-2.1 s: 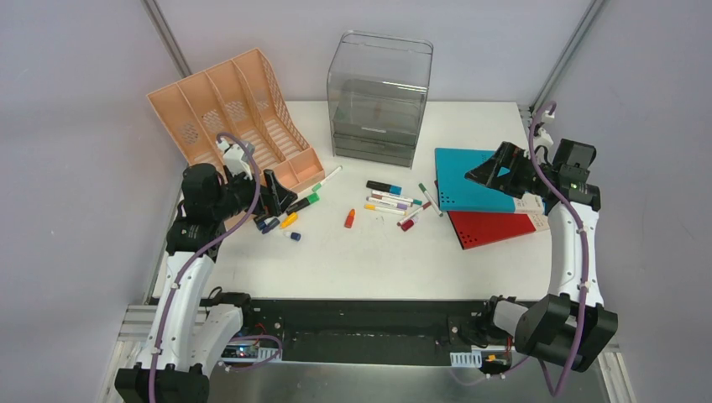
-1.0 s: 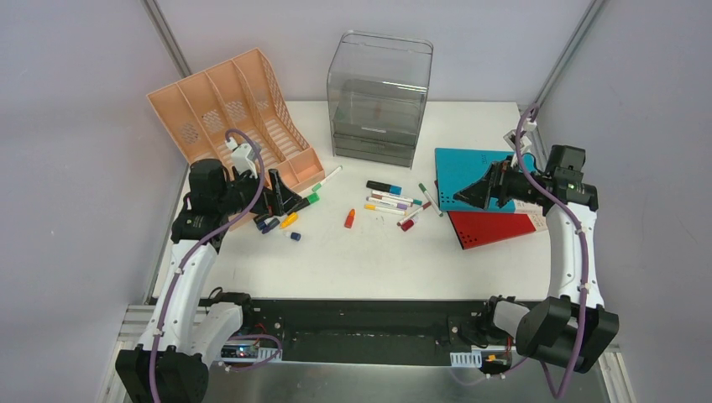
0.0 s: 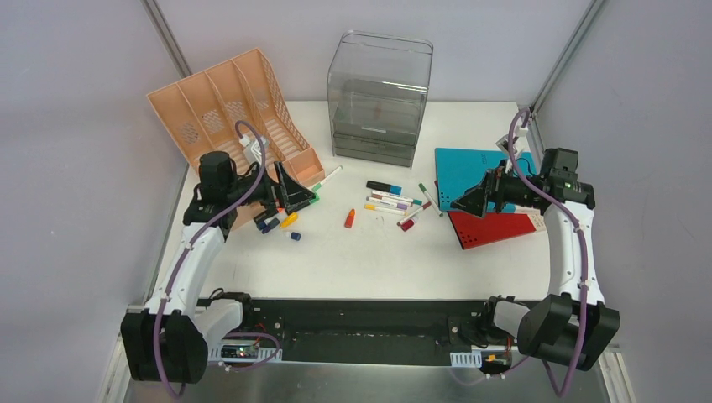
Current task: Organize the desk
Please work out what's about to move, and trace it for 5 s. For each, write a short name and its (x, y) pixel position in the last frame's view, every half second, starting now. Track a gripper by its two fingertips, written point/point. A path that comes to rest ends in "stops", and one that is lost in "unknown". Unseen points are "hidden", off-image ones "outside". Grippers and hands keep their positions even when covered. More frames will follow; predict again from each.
robot's left gripper: (299, 192)/(314, 191) (320, 202)/(336, 199) (327, 198)/(350, 198) (331, 199)/(358, 206) (357, 197)/(383, 204) (398, 196)/(419, 194) (432, 198)/(448, 195) (436, 196)/(449, 192) (440, 198)/(448, 195) (447, 196)/(447, 196) (440, 196)/(440, 196)
robot's right gripper: (451, 204)/(464, 194) (447, 209)/(460, 199) (446, 210)/(460, 201) (446, 212)/(459, 201) (447, 207)/(464, 198) (455, 190)/(479, 188) (457, 184)/(483, 186) (456, 183)/(482, 186) (456, 183)/(483, 185) (456, 183)/(482, 185) (451, 183)/(475, 185)

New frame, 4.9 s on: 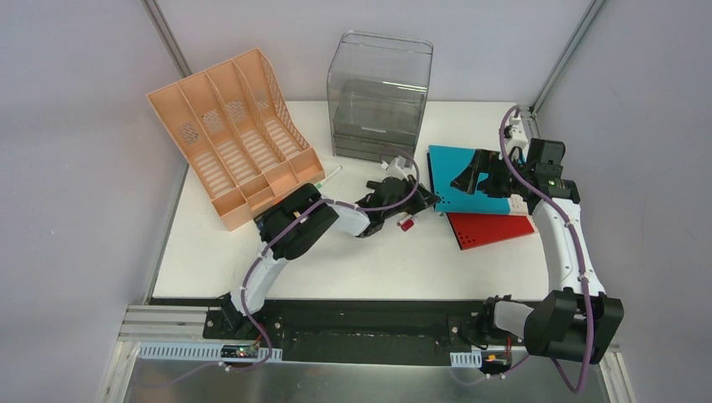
teal folder: (482, 181) (474, 178) (460, 195) (451, 199) (443, 203) (434, 206) (426, 205) (425, 203) (428, 202) (431, 198) (435, 183)
robot's left gripper: (440, 198)/(440, 198) (429, 190)/(430, 190) (409, 190)/(409, 190) (408, 199)/(409, 198) (405, 210)/(406, 210) (383, 205)/(383, 204) (378, 208)/(378, 207) (378, 208)/(379, 207) (382, 207)/(382, 206) (376, 204)/(382, 193) (356, 190)/(378, 190)
robot's right gripper: (452, 183)/(476, 185) (446, 188)/(467, 188) (444, 190)/(464, 189) (435, 204)/(453, 194) (431, 212)/(446, 198) (424, 223)/(437, 204) (423, 244)/(434, 214) (427, 238)/(435, 206) (423, 225)/(426, 209) (429, 211)/(430, 205) (448, 198)/(452, 193)

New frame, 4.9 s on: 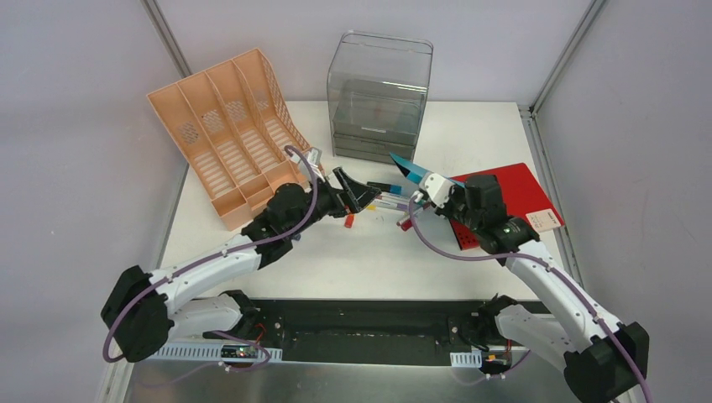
teal folder: (435, 185) (433, 173) (428, 169) (394, 132) (333, 109) (290, 80) (260, 85) (251, 82) (249, 84) (247, 89) (247, 94)
robot's left gripper: (360, 193)/(380, 190) (353, 192)/(376, 210) (352, 191)/(374, 212) (339, 187)/(361, 205) (297, 175)/(325, 194) (261, 190)/(293, 204) (235, 202)/(270, 214) (232, 206)/(268, 216) (226, 210)/(263, 218) stops
robot's right gripper: (446, 199)/(450, 194) (449, 190)/(453, 185) (439, 177)/(443, 171) (408, 141)/(412, 137) (352, 114)/(355, 110) (311, 80)/(314, 76) (273, 101)/(277, 97) (269, 90)/(273, 87) (261, 106)/(265, 103) (256, 106)/(261, 103) (258, 111)/(263, 108)

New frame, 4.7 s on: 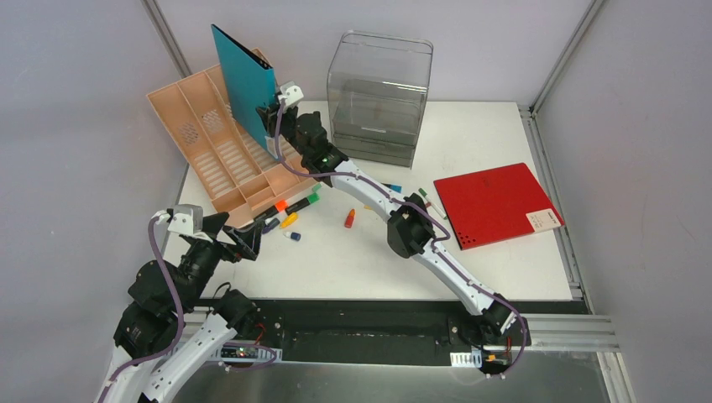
teal folder: (246, 91) (249, 97) (252, 103) stops
robot's left gripper: (226, 210)/(263, 218) (225, 209)/(262, 216) (226, 209)/(263, 216) (229, 209)/(265, 217) (245, 209)/(279, 220) (308, 213)/(333, 228) (391, 234)/(410, 248) (435, 236)/(458, 238) (443, 232)/(462, 228) (449, 236)/(462, 233) (458, 236)/(465, 234)
robot's right gripper: (258, 108)/(262, 105) (256, 109)/(264, 106) (245, 119)/(267, 105) (257, 126)/(277, 104) (307, 172)/(314, 144) (402, 204)/(411, 179) (433, 201)/(453, 177) (461, 161)/(497, 154) (468, 156)/(505, 151) stops

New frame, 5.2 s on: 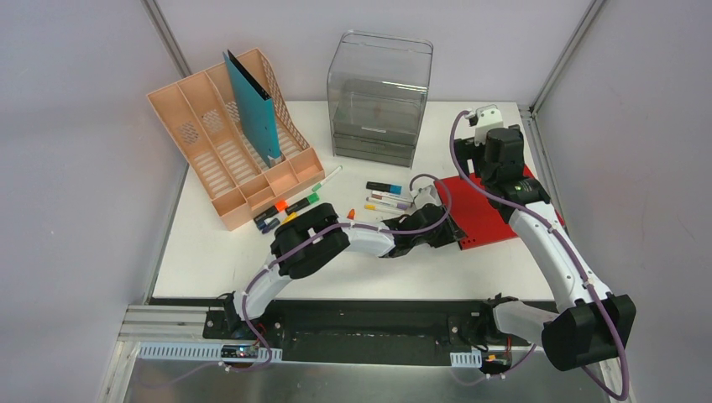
red folder: (496, 205) (497, 204) (497, 204) (497, 203) (487, 202) (463, 201) (443, 196) (437, 198) (430, 199) (423, 199) (412, 196)
robot's left gripper: (459, 236)/(466, 234) (460, 233)/(465, 231) (460, 232)/(464, 230) (463, 229)/(463, 229) (450, 226)/(451, 226) (422, 223)/(423, 223) (403, 218)/(404, 218) (395, 217)/(395, 216) stops
robot's right gripper: (467, 159)/(503, 150) (467, 159)/(503, 150) (467, 159)/(503, 150) (466, 159)/(503, 150) (452, 169)/(486, 158) (433, 187)/(460, 169) (428, 193)/(453, 177) (443, 182)/(468, 181) (463, 184)/(485, 195) (461, 182)/(478, 190) (442, 190)/(459, 184)

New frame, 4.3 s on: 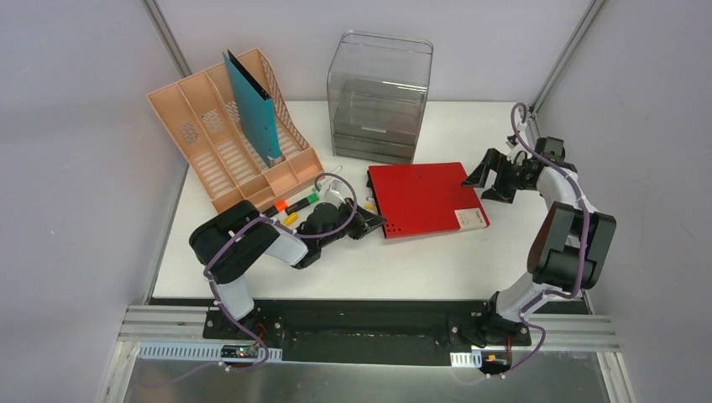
red folder: (426, 200) (415, 197) (405, 194) (394, 192) (383, 188) (377, 192) (385, 197) (396, 208) (401, 213) (402, 218) (404, 223)
robot's left gripper: (386, 218)/(386, 217) (394, 213)/(394, 212) (379, 205)/(379, 204) (359, 204)/(359, 203) (349, 188)/(349, 188) (346, 172)/(346, 173) (361, 176)/(362, 177) (367, 183)/(368, 183) (367, 184)/(368, 185) (368, 184)/(368, 184) (357, 180)/(358, 180)
robot's right gripper: (463, 184)/(481, 194) (441, 190)/(458, 185) (442, 192)/(460, 185) (442, 192)/(460, 185) (440, 194)/(458, 187) (434, 199)/(450, 194) (429, 209)/(441, 197) (429, 177)/(438, 159) (418, 183)/(425, 173) (421, 186)/(423, 180) (424, 188)/(424, 188)

